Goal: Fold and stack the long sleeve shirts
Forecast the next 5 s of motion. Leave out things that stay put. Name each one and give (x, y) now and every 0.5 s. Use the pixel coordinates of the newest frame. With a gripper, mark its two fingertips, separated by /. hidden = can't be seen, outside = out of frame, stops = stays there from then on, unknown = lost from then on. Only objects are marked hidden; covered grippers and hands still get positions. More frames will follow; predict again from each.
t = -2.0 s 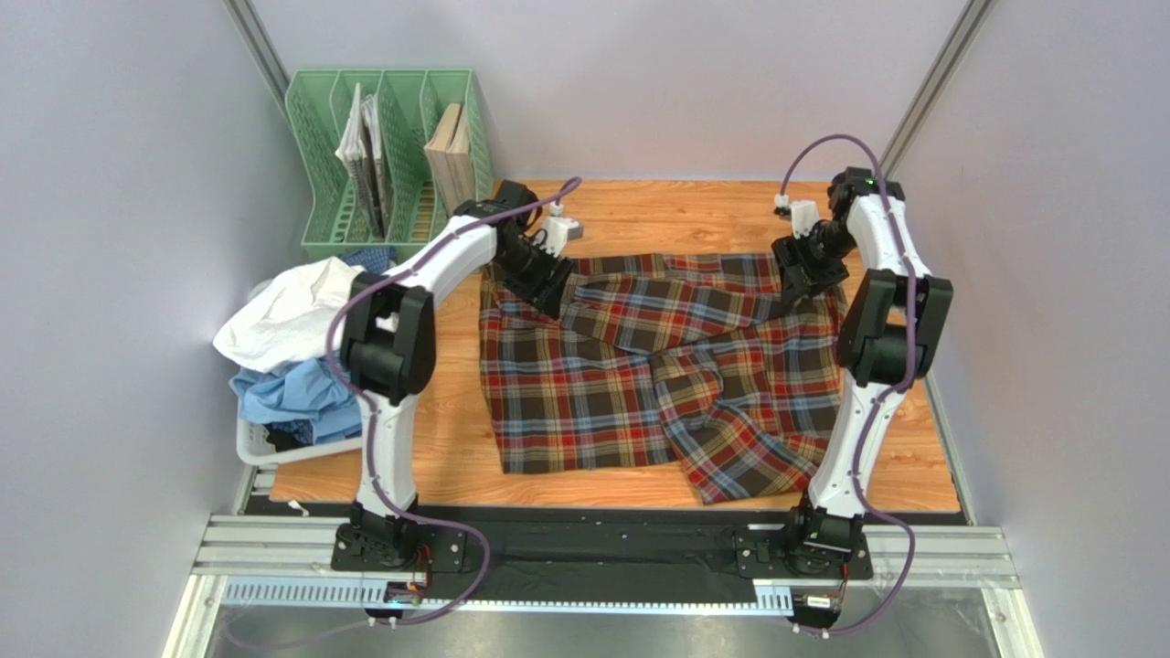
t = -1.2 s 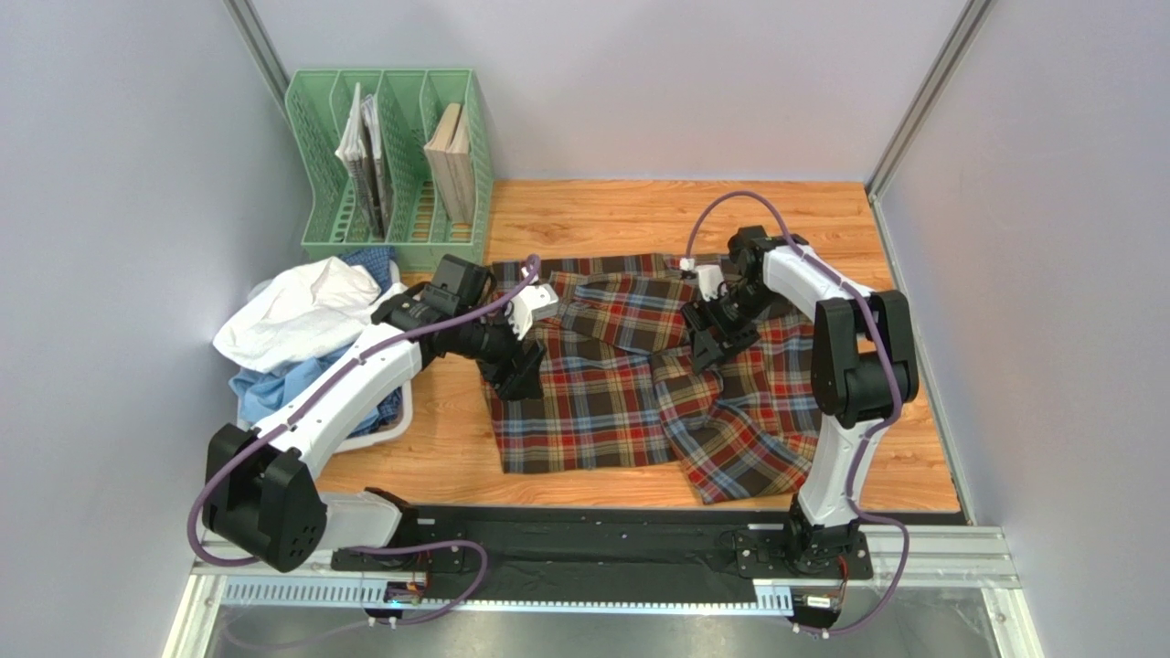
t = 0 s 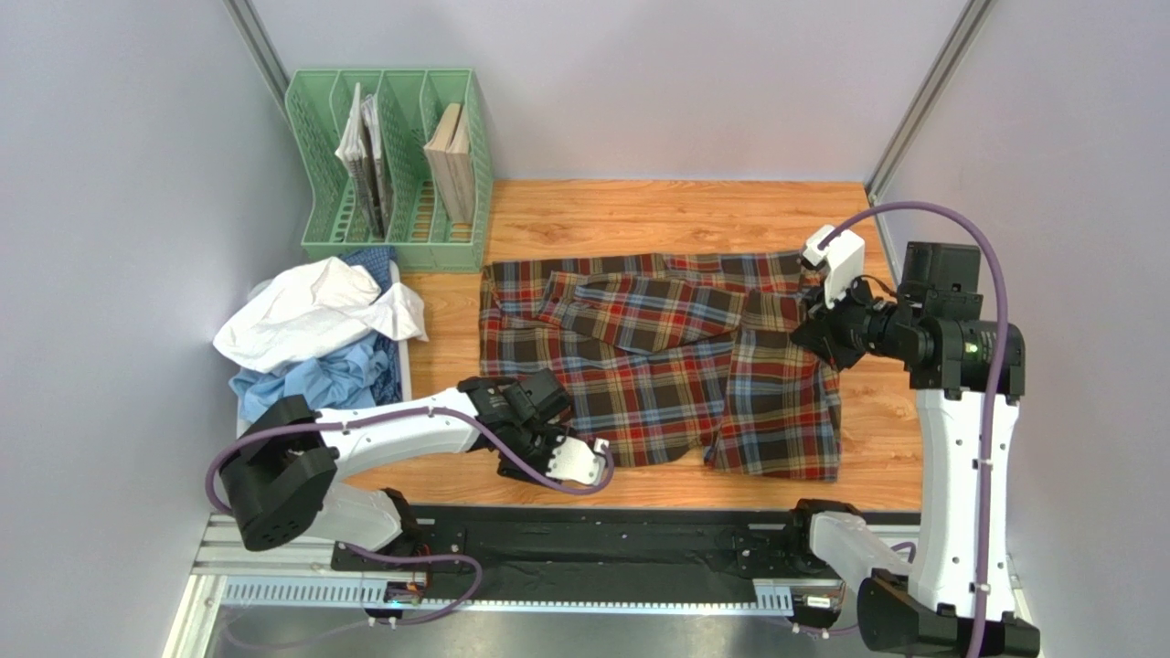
plaid long sleeve shirt: (665, 362) (665, 356) (679, 340) (685, 320) (682, 306) (680, 303) (677, 303) (676, 303) (673, 306) (668, 312) (662, 320)
robot's left gripper: (536, 451)/(529, 475) (525, 465)/(525, 465) (505, 459)/(505, 459) (516, 374)/(516, 374) (507, 349)/(507, 349) (508, 342)/(508, 342) (506, 339)/(506, 339) (507, 331)/(507, 331) (506, 335)/(506, 335) (506, 336)/(506, 336) (486, 309)/(499, 332)
robot's right gripper: (796, 336)/(796, 336) (824, 306)/(824, 306) (841, 261)/(841, 261) (807, 181)/(807, 181) (757, 125)/(757, 125) (745, 117)/(745, 117) (724, 123)/(724, 123) (723, 121)/(723, 121) (709, 128)/(709, 128) (697, 163)/(697, 163) (710, 193)/(738, 160)

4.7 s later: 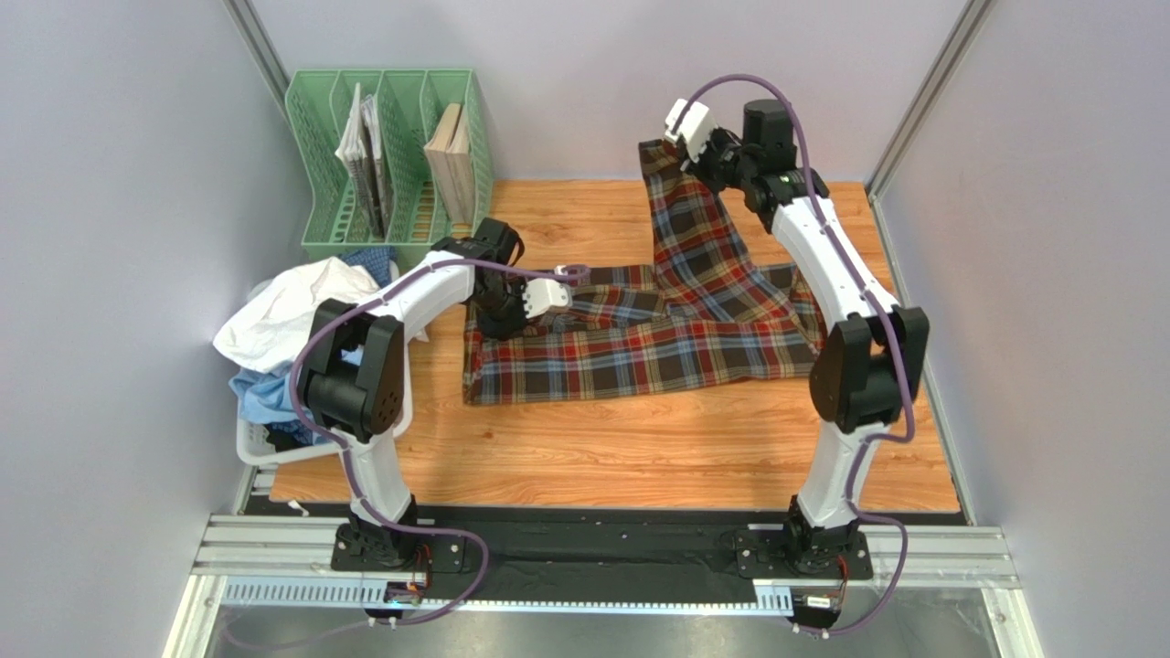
plaid long sleeve shirt: (665, 314) (658, 325) (658, 325) (658, 325) (657, 333) (656, 340) stops
robot's left gripper: (504, 332)/(505, 338) (491, 323)/(505, 344) (483, 370)/(501, 385) (479, 387)/(497, 397) (481, 405)/(481, 405) (472, 402)/(472, 402) (475, 333)/(497, 363) (472, 277)/(499, 314) stops
robot's right gripper: (685, 163)/(687, 160) (818, 252)/(853, 236) (809, 335)/(827, 336) (802, 372)/(813, 373) (811, 384)/(811, 384) (824, 413)/(827, 413) (801, 282)/(829, 276) (717, 233)/(746, 231) (710, 238)/(739, 240) (717, 240)/(717, 240) (728, 181)/(728, 181)

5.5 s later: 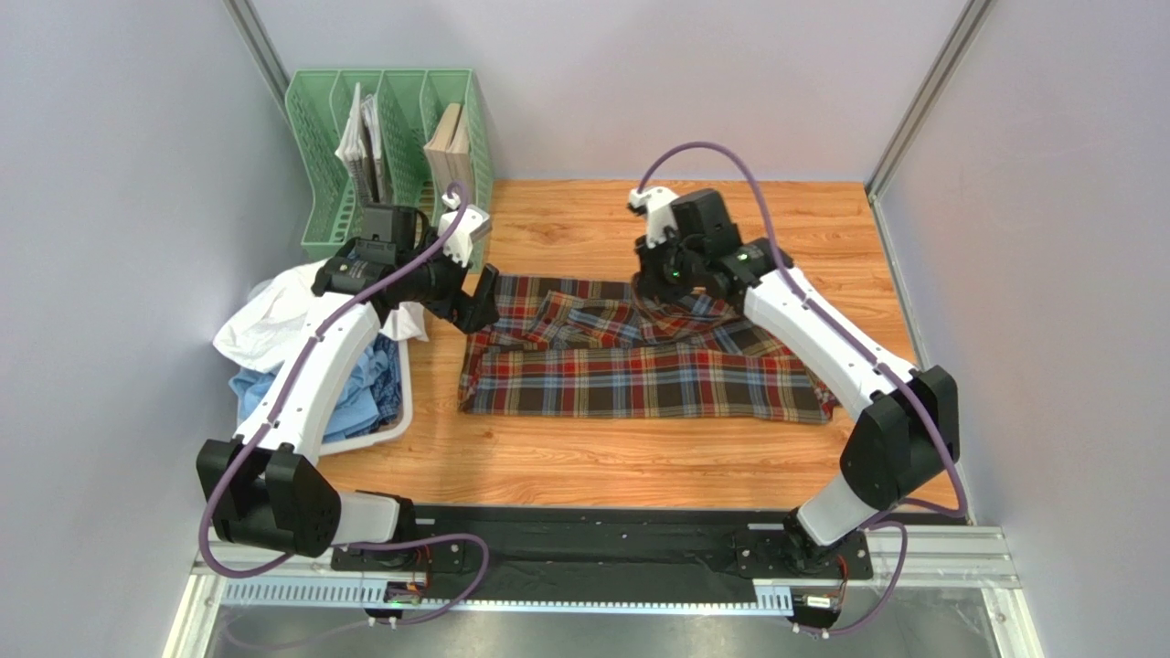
robot's left gripper: (461, 290)/(497, 316) (453, 312)/(488, 329) (468, 322)/(499, 331) (519, 324)/(546, 331) (540, 334)/(562, 352) (542, 408)/(552, 425) (555, 360)/(566, 384) (537, 372)/(548, 396) (510, 372)/(525, 392) (495, 350)/(508, 363) (500, 342)/(519, 360)
robot's right gripper: (643, 290)/(643, 290) (584, 297)/(584, 297) (546, 327)/(569, 314) (683, 297)/(712, 284) (770, 357)/(786, 356) (754, 291)/(768, 287) (790, 241)/(807, 237) (796, 287)/(809, 289) (791, 266)/(805, 267) (803, 313)/(814, 313) (789, 261)/(805, 258)

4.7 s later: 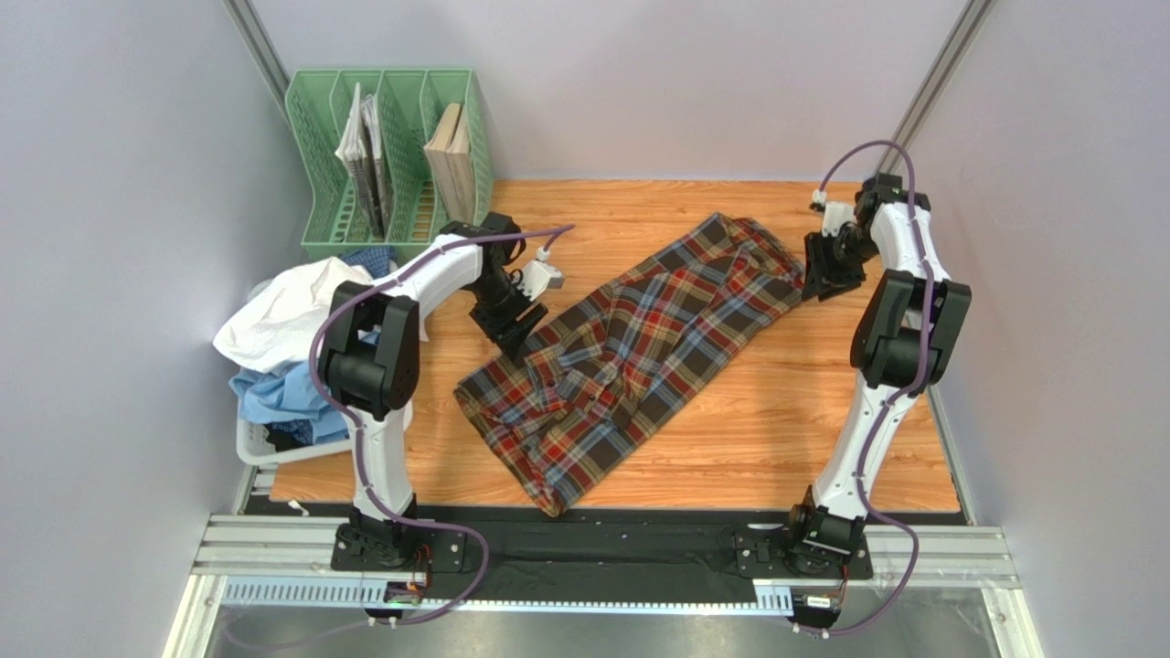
robot's left gripper: (498, 342)/(515, 359) (498, 345)/(518, 364) (495, 351)/(515, 370) (498, 358)/(513, 374) (488, 362)/(501, 377) (486, 368)/(486, 368) (486, 368)/(486, 368) (495, 412)/(495, 412) (516, 359)/(523, 370) (544, 404)/(544, 404) (594, 444)/(594, 444)
robot's right gripper: (804, 299)/(817, 299) (778, 272)/(795, 269) (783, 280)/(796, 277) (791, 285)/(795, 284) (805, 296)/(805, 296) (824, 301)/(824, 301) (828, 300)/(828, 300) (793, 253)/(796, 251) (771, 244)/(798, 233) (718, 330)/(726, 328) (710, 273)/(719, 269)

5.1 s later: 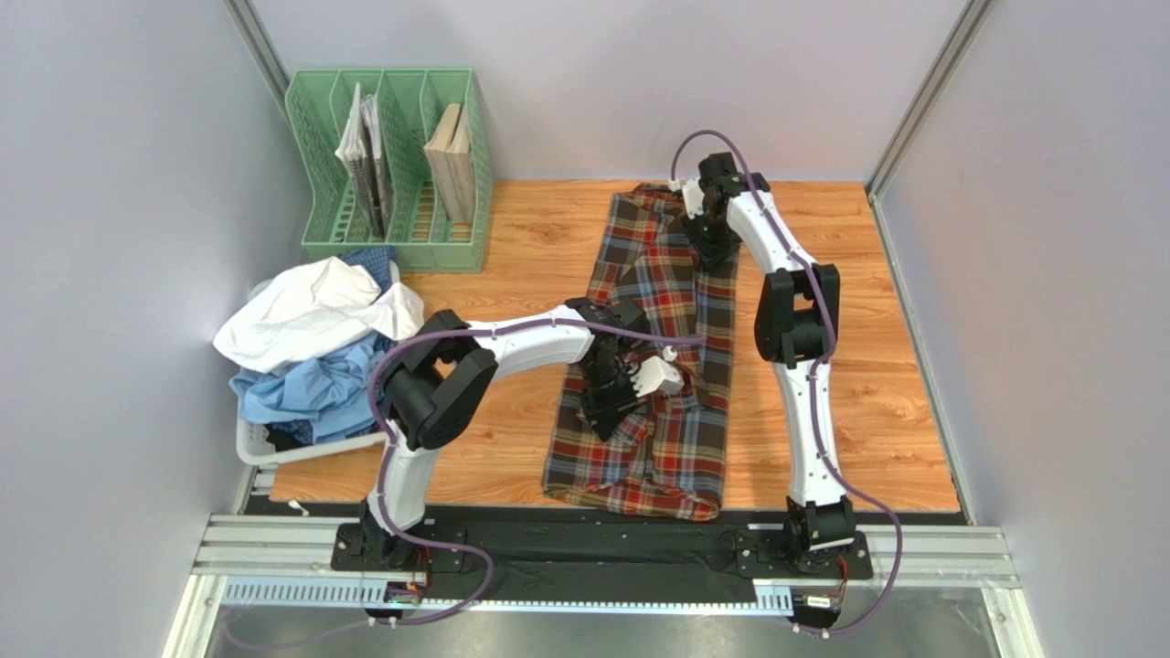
robot's left gripper: (607, 441)/(607, 441) (609, 384)/(612, 397) (585, 426)/(586, 431) (586, 406)/(590, 427) (593, 368)/(585, 425) (587, 437)/(563, 483) (603, 441)/(576, 484) (614, 442)/(590, 479) (606, 445)/(584, 479) (606, 446)/(583, 482) (606, 460)/(600, 469)
robot's right gripper: (707, 270)/(716, 265) (712, 261)/(724, 254) (706, 355)/(715, 351) (709, 331)/(732, 319) (722, 348)/(742, 290) (747, 476)/(734, 423) (762, 494)/(755, 440) (729, 484)/(724, 443) (760, 487)/(751, 436) (744, 461)/(736, 412) (732, 453)/(729, 438)

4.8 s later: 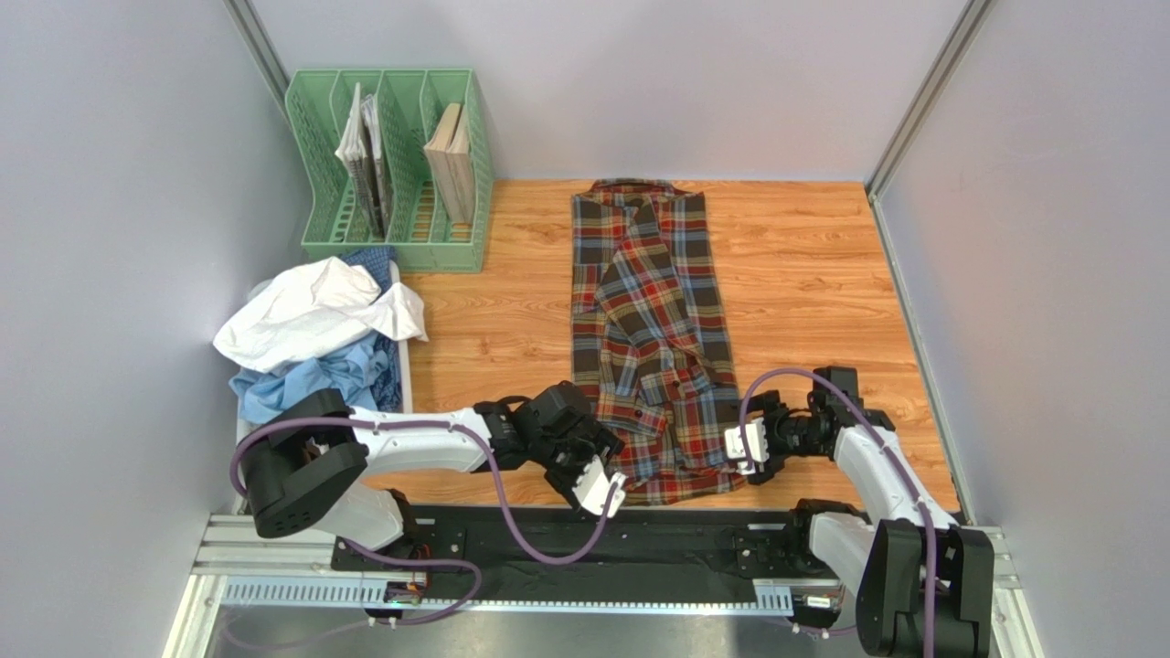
plaid long sleeve shirt: (654, 345) (651, 350) (647, 355) (644, 318) (643, 298) (644, 292) (645, 287) (645, 287) (633, 328) (633, 335) (633, 338)
robot's left gripper: (613, 444)/(591, 480) (592, 476)/(592, 476) (587, 474)/(587, 474) (606, 343)/(606, 343) (595, 310)/(595, 310) (597, 284)/(597, 285) (532, 285)/(554, 294) (573, 334)/(592, 339) (559, 398)/(559, 398) (550, 372)/(566, 382) (566, 378)/(581, 381)
robot's right gripper: (735, 452)/(729, 410) (726, 461)/(726, 461) (729, 447)/(729, 447) (711, 337)/(711, 337) (699, 302)/(699, 302) (700, 288)/(701, 285) (708, 297)/(726, 282) (698, 337)/(717, 336) (691, 387)/(697, 387) (694, 374)/(710, 373) (672, 392)/(686, 398)

